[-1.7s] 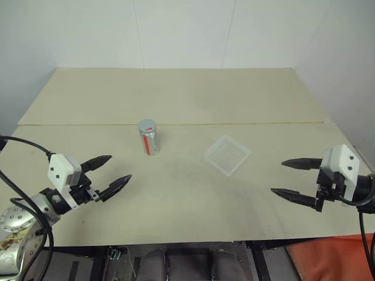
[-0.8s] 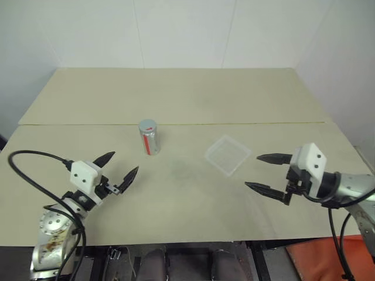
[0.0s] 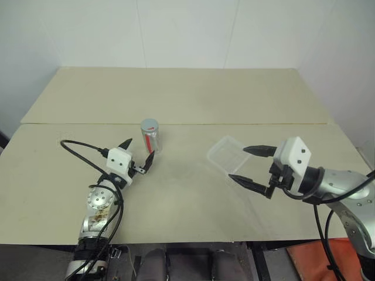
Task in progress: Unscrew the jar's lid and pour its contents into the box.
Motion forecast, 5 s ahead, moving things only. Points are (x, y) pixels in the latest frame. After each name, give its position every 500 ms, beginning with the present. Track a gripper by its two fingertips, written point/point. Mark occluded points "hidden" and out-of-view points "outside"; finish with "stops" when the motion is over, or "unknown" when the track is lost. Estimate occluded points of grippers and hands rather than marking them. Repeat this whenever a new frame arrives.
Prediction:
silver jar with red stripe: (150, 139) (150, 139) (150, 139) (152, 139) (164, 144) (190, 155) (196, 154) (198, 153) (197, 154) (196, 164) (199, 170)
gray lid with red arrow: (148, 126) (148, 126) (148, 126) (150, 125) (162, 130) (190, 140) (197, 140) (199, 140) (199, 140) (197, 151) (201, 156)
left gripper: (132, 138)/(155, 150) (137, 134)/(159, 144) (141, 130)/(163, 138) (145, 132)/(161, 135) (160, 136)/(173, 142) (193, 147)/(200, 159) (198, 145)/(204, 158) (199, 144)/(206, 157) (199, 146)/(206, 159) (201, 156)/(206, 172) (205, 162)/(210, 179)
right gripper: (243, 149)/(228, 174) (243, 149)/(229, 174) (244, 149)/(230, 173) (245, 147)/(230, 172) (236, 137)/(219, 161) (215, 124)/(195, 147) (208, 126)/(187, 147) (202, 127)/(182, 145) (200, 128)/(186, 144) (194, 138)/(185, 158) (191, 144)/(194, 169)

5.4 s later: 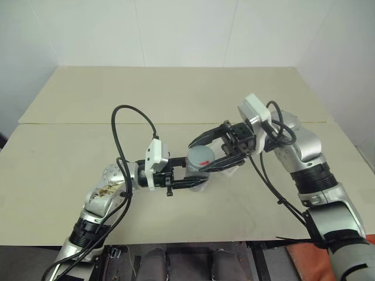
silver jar with red stripe: (199, 170) (195, 165) (193, 162) (192, 158) (193, 156) (193, 155) (194, 157) (196, 160) stops
gray lid with red arrow: (201, 156) (196, 151) (193, 149) (193, 144) (194, 142) (194, 141) (195, 144) (197, 146) stops
left gripper: (205, 162)/(209, 179) (200, 156)/(206, 172) (197, 154)/(203, 169) (195, 150)/(201, 163) (194, 147)/(201, 160) (194, 147)/(201, 160) (197, 150)/(203, 163) (199, 152)/(206, 166) (201, 153)/(207, 167) stops
right gripper: (188, 146)/(198, 170) (190, 142)/(203, 172) (204, 129)/(195, 159) (200, 127)/(185, 153) (196, 128)/(179, 150) (195, 129)/(180, 144) (195, 132)/(183, 149) (196, 133)/(189, 154) (199, 132)/(195, 159) (204, 130)/(199, 159) (204, 130)/(196, 157)

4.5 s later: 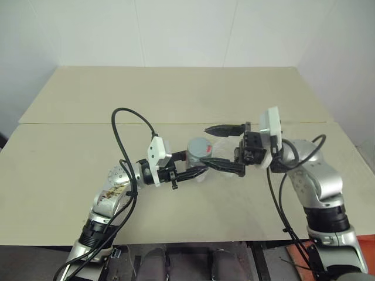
right gripper: (204, 130)/(199, 159) (204, 130)/(196, 157) (203, 129)/(192, 156) (206, 130)/(192, 155) (206, 130)/(192, 157) (206, 131)/(193, 158) (200, 128)/(186, 153) (202, 129)/(189, 154) (210, 134)/(197, 159) (217, 141)/(206, 166) (215, 138)/(202, 165)

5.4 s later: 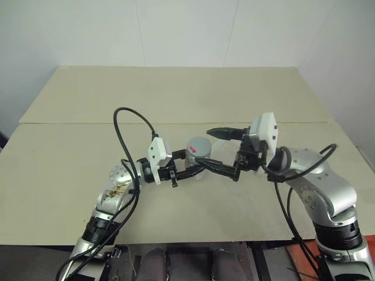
silver jar with red stripe: (198, 160) (199, 160) (199, 160) (199, 160) (199, 164) (199, 170) (198, 172) (192, 158) (191, 145) (190, 135) (211, 127)
gray lid with red arrow: (199, 147) (200, 147) (200, 148) (200, 148) (202, 152) (202, 152) (220, 143) (277, 169) (273, 182) (270, 187) (271, 187)
left gripper: (202, 152)/(207, 166) (202, 152)/(208, 166) (202, 152)/(208, 166) (202, 152)/(208, 166) (204, 155)/(210, 170) (205, 162)/(209, 179) (204, 164)/(207, 182) (196, 151)/(202, 166) (193, 139)/(200, 153) (191, 129)/(199, 142) (214, 122)/(218, 130)
right gripper: (206, 132)/(195, 159) (200, 135)/(192, 159) (200, 136)/(192, 158) (199, 136)/(192, 157) (200, 140)/(195, 163) (198, 139)/(197, 164) (217, 132)/(213, 153) (278, 161)/(265, 171) (277, 170)/(262, 181) (278, 170)/(258, 184) (273, 168)/(253, 184)

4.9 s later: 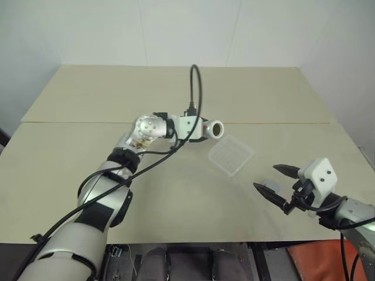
silver jar with red stripe: (208, 129) (224, 119) (227, 121) (204, 124) (181, 126) (164, 129) (164, 140) (163, 143) stops
left gripper: (212, 121)/(214, 135) (226, 124)/(234, 111) (234, 126)/(238, 119) (206, 125)/(215, 122) (178, 123)/(191, 125) (157, 124)/(174, 127) (156, 133)/(172, 137) (153, 139)/(175, 144) (150, 146)/(171, 155) (111, 163)/(125, 182) (88, 172)/(97, 197)
right gripper: (272, 166)/(253, 183) (274, 173)/(253, 188) (271, 172)/(250, 186) (267, 170)/(246, 185) (263, 169)/(243, 184) (258, 167)/(239, 183) (256, 170)/(238, 186) (255, 169)/(237, 187) (253, 171)/(236, 188) (277, 178)/(262, 199) (294, 178)/(283, 204)

